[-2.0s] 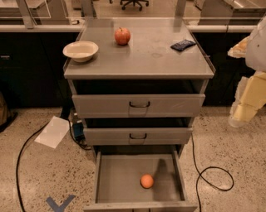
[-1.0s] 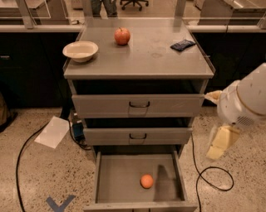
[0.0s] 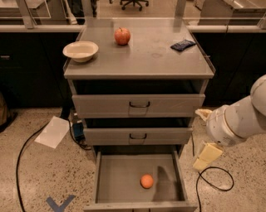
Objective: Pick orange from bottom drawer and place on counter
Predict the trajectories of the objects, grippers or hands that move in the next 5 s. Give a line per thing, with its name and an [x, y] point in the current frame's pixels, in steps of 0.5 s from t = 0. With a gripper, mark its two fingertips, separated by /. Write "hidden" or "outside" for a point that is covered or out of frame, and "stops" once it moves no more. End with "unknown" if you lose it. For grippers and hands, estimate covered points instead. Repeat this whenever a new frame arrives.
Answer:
robot gripper with yellow fingers: [196, 111]/[196, 168] [191, 121]/[189, 175] [186, 127]/[180, 178] [187, 132]/[178, 179] [182, 138]/[173, 183] [175, 145]/[167, 187] [172, 151]/[162, 190] [168, 155]/[160, 193] [167, 157]/[158, 194] [160, 159]/[153, 195] [153, 161]/[147, 196]

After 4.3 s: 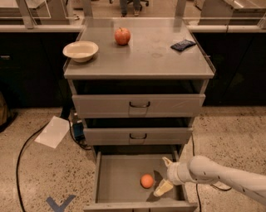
robot gripper with yellow fingers: [163, 158]/[155, 195] [155, 161]/[149, 196] [151, 163]/[145, 197] [148, 166]/[142, 198] [149, 168]/[142, 199] [151, 170]/[144, 200] [152, 168]/[144, 197] [150, 164]/[142, 192] [148, 166]/[141, 194] [147, 169]/[140, 197] [147, 171]/[140, 198]

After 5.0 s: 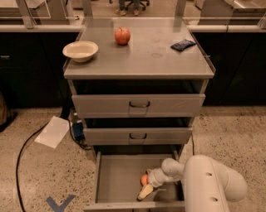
orange: [147, 181] [145, 184] [146, 183] [148, 180] [151, 170] [153, 157] [154, 152] [154, 144] [155, 124] [158, 105] [161, 89]
robot gripper with yellow fingers: [147, 171]/[140, 198] [143, 176]/[139, 194] [143, 176]/[140, 191] [145, 173]/[143, 187] [146, 163]/[146, 178] [148, 149]/[148, 166] [148, 144]/[149, 160] [147, 137]/[148, 153] [148, 117]/[149, 133] [149, 97]/[152, 114] [151, 81]/[157, 100]

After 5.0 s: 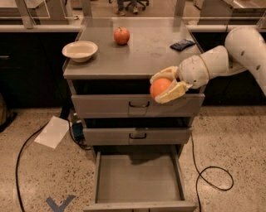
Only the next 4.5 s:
orange: [161, 89] [158, 74] [154, 64] [151, 58] [153, 56] [155, 53] [157, 52] stops
robot gripper with yellow fingers: [151, 81]/[157, 100] [147, 66]/[153, 85] [145, 55]/[148, 74] [145, 50]/[145, 68] [147, 47]/[146, 66] [150, 44]/[148, 64] [153, 44]/[149, 63] stops

